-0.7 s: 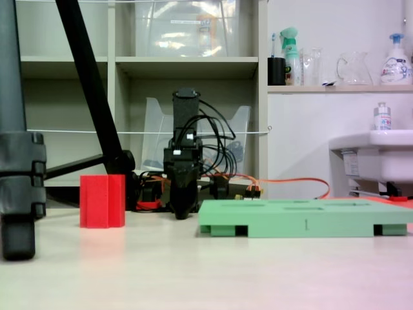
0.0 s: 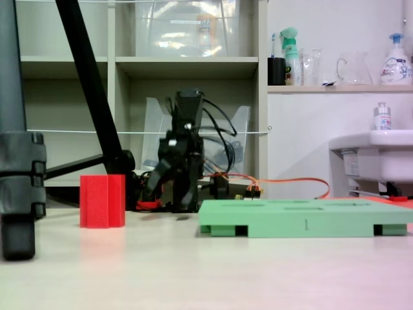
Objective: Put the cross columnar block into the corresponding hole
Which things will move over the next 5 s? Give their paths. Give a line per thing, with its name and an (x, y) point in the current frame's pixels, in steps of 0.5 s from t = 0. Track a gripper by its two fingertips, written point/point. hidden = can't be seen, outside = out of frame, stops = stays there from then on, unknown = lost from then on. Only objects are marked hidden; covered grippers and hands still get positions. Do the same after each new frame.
red cross-shaped block: (103, 201) (103, 201) (103, 201) (103, 201) (103, 200) (122, 194) (206, 139) (271, 140) (326, 157) (340, 170) (341, 176)
gripper: (154, 199)/(176, 210) (134, 147)/(163, 150) (95, 159)/(137, 162) (78, 189)/(121, 191) (78, 202)/(120, 203) (100, 189)/(137, 189) (180, 122)/(216, 119) (258, 139)/(293, 126) (302, 160)/(337, 143) (319, 171)/(353, 155) (316, 178)/(352, 164)

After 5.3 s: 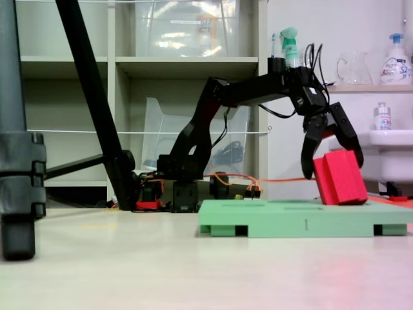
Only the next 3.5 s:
red cross-shaped block: (341, 179) (346, 189) (348, 200) stops
gripper: (317, 182)/(352, 169) (326, 192)/(361, 179) (328, 208)/(369, 194) (290, 117)/(326, 111) (159, 59)/(194, 80) (148, 55)/(161, 82) (160, 180)/(165, 202) (169, 205)/(173, 223)

